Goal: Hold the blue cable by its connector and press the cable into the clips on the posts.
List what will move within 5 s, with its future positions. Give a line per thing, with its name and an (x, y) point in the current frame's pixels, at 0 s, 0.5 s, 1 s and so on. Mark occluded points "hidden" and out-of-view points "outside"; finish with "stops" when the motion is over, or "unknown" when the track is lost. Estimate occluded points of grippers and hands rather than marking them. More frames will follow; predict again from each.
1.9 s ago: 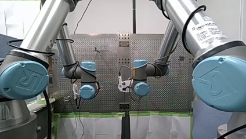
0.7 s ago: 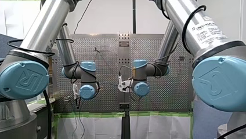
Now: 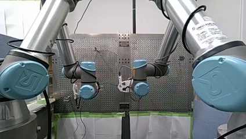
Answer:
robot's right gripper: (131, 82) (131, 82) (131, 82) (131, 82) (131, 82) (131, 82) (131, 82) (131, 82) (131, 82) (132, 94) (132, 95)

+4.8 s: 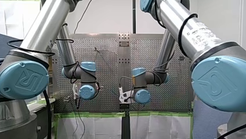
blue cable: (81, 109) (80, 110) (79, 109) (79, 104) (79, 98) (79, 94) (78, 91) (78, 90) (78, 89) (80, 86) (78, 87)
robot's left gripper: (97, 85) (93, 90) (93, 91) (92, 84) (92, 69) (89, 61) (87, 50) (85, 51) (88, 53) (89, 43) (89, 45)
robot's right gripper: (132, 95) (132, 95) (132, 93) (127, 82) (123, 64) (123, 56) (122, 56) (121, 52) (118, 51) (117, 49) (118, 48)

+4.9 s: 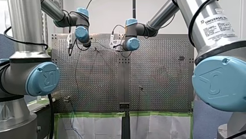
blue cable: (78, 86) (78, 89) (80, 89) (81, 89) stops
robot's left gripper: (88, 43) (90, 48) (91, 48) (90, 49) (90, 49) (90, 47) (90, 52) (91, 50) (90, 51) (89, 52) (85, 53)
robot's right gripper: (118, 48) (120, 51) (122, 52) (122, 50) (122, 50) (124, 51) (123, 50) (120, 51) (123, 51) stops

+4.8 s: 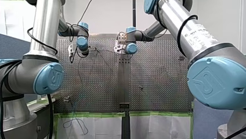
blue cable: (82, 89) (81, 89) (82, 90) (85, 89) stops
robot's left gripper: (86, 52) (85, 51) (88, 52) (92, 46) (93, 47) (95, 49) (99, 48) (100, 49) (102, 47) stops
robot's right gripper: (124, 51) (122, 51) (121, 51) (118, 51) (118, 51) (119, 52) (121, 53) stops

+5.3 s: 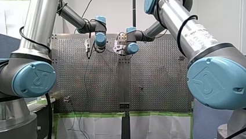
blue cable: (86, 89) (88, 89) (88, 88) (87, 87) (87, 87) (87, 86) (87, 85) stops
robot's left gripper: (102, 46) (103, 46) (106, 47) (111, 52) (116, 57) (120, 65) (128, 72) (130, 73) (131, 79) (132, 88) (133, 90)
robot's right gripper: (121, 53) (122, 53) (127, 53) (130, 54) (134, 62) (140, 67) (143, 69) (147, 75) (152, 91) (157, 94) (158, 95)

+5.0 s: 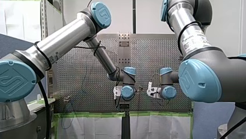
robot's left gripper: (133, 90) (137, 85) (137, 92) (138, 92) (139, 91) (140, 88) (138, 87) (136, 89) (137, 85) (136, 88) (134, 88)
robot's right gripper: (158, 95) (156, 94) (155, 91) (155, 89) (157, 87) (157, 86) (157, 88) (157, 87) stops

